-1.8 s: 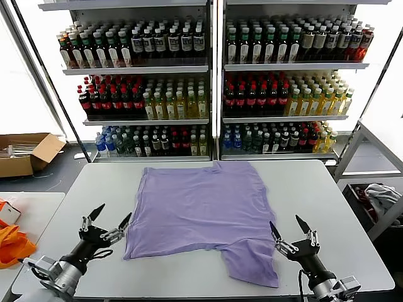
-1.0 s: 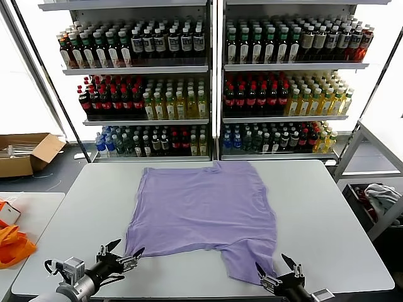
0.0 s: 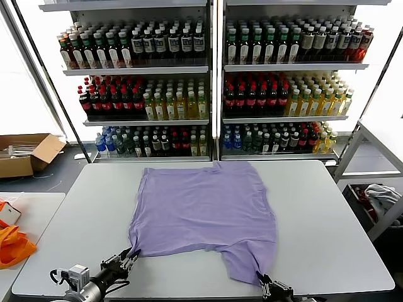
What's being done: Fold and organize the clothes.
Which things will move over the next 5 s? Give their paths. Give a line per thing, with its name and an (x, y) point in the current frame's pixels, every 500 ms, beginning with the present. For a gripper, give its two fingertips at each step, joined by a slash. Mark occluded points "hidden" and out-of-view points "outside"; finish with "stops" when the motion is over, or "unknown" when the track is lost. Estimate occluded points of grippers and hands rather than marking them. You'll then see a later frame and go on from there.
purple t-shirt: (207, 214) (208, 221) (205, 225) (205, 214) (203, 209) (201, 207) (200, 207) (199, 208) (198, 208) (195, 218) (190, 229)
robot's left gripper: (134, 252)/(141, 254) (132, 253)/(133, 253) (126, 260)/(127, 260) (128, 236)/(130, 236) (132, 212)/(133, 212) (126, 209)/(132, 209) (118, 220)/(137, 221) (121, 227)/(137, 228) (126, 229)/(131, 229) (122, 235)/(123, 235) (107, 259)/(108, 258)
robot's right gripper: (258, 277)/(256, 277) (262, 282)/(260, 283) (263, 269)/(261, 270) (265, 234)/(263, 235) (251, 210)/(249, 211) (254, 202)/(242, 205) (270, 223)/(247, 228) (267, 236)/(253, 238) (259, 240)/(257, 240) (259, 251)/(257, 251) (261, 259)/(257, 260)

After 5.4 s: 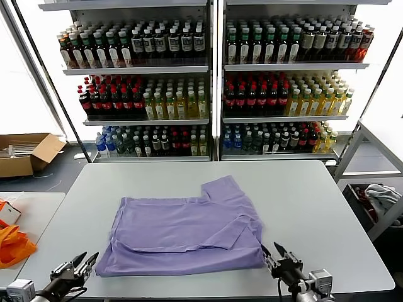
purple t-shirt: (186, 233) (186, 234) (186, 235) (186, 235) (186, 235) (186, 235) (186, 235) (186, 234) (186, 236) (185, 245) (183, 250)
robot's left gripper: (89, 252)/(99, 252) (86, 229)/(109, 234) (105, 215)/(126, 220) (115, 199)/(134, 203) (122, 194)/(140, 198) (126, 198)/(141, 200) (134, 199)/(138, 200) (132, 194)/(133, 194) (125, 198)/(126, 198) (123, 221)/(124, 221) (118, 237)/(120, 238)
robot's right gripper: (277, 240)/(261, 243) (273, 206)/(250, 211) (251, 181)/(231, 185) (243, 173)/(224, 177) (238, 179)/(221, 183) (231, 183)/(221, 185) (225, 181)/(223, 181) (224, 174)/(223, 174) (231, 183)/(230, 183) (242, 216)/(241, 217) (242, 241)/(240, 242)

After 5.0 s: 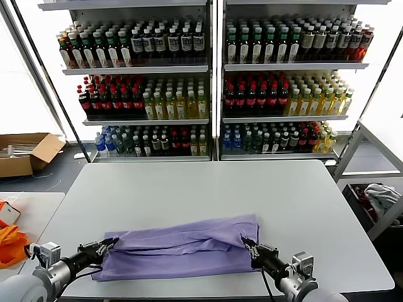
purple t-shirt: (183, 250) (185, 250) (186, 250) (187, 250) (182, 250) (169, 247) (154, 244) (140, 240) (148, 241) (154, 244) (156, 245)
robot's left gripper: (118, 237)/(120, 238) (103, 231)/(119, 235) (95, 237)/(122, 237) (101, 252)/(122, 248) (112, 254)/(118, 253) (86, 228)/(87, 228) (54, 198)/(56, 198) (118, 206)/(119, 206) (155, 220)/(157, 220) (175, 231)/(177, 232) (154, 219)/(170, 223)
robot's right gripper: (242, 241)/(240, 242) (260, 223)/(247, 226) (294, 216)/(268, 220) (299, 216)/(273, 220) (299, 216)/(273, 220) (300, 217)/(274, 220) (299, 218)/(273, 221) (299, 220)/(273, 223) (300, 220)/(274, 223) (297, 221)/(271, 224) (296, 219)/(270, 222)

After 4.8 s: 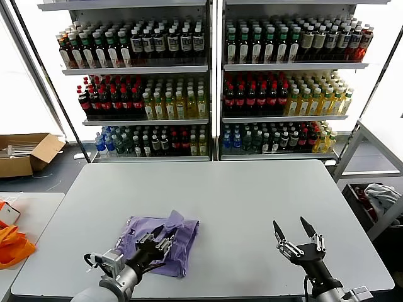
purple t-shirt: (156, 245) (156, 246) (157, 246) (158, 246) (126, 241) (70, 229) (75, 222) (133, 222) (167, 223) (171, 225) (170, 225)
robot's left gripper: (167, 225)/(177, 228) (121, 214)/(145, 218) (111, 230)/(134, 230) (123, 236)/(133, 236) (109, 230)/(111, 230) (27, 200)/(29, 200) (73, 199)/(75, 199) (169, 216)/(170, 216) (200, 208)/(206, 205) (168, 191)/(183, 186) (154, 192)/(173, 190)
robot's right gripper: (298, 219)/(272, 223) (295, 219)/(270, 223) (300, 219)/(274, 222) (300, 220)/(274, 223) (299, 219)/(273, 222) (299, 219)/(273, 222) (300, 220)/(274, 223) (301, 223)/(276, 225) (292, 224)/(267, 225) (242, 219)/(220, 219) (206, 231)/(193, 232)

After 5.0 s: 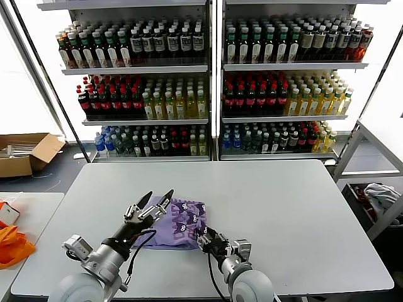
purple t-shirt: (170, 225) (172, 226) (200, 225) (217, 225) (217, 225) (217, 225) (218, 225) (215, 228) stops
robot's left gripper: (154, 192)/(173, 190) (146, 191)/(166, 191) (145, 190)/(166, 189) (143, 191)/(164, 190) (143, 194)/(163, 192) (144, 193)/(164, 191) (143, 195)/(163, 193) (144, 193)/(164, 192) (140, 192)/(161, 191) (126, 193)/(149, 193) (106, 198)/(132, 199)
robot's right gripper: (206, 231)/(193, 232) (202, 232)/(200, 233) (243, 227)/(241, 227) (258, 206)/(243, 210) (264, 227)/(242, 239) (257, 206)/(233, 218) (218, 209)/(196, 217) (214, 214)/(191, 220) (239, 189)/(213, 193) (296, 202)/(268, 203) (310, 210)/(282, 211)

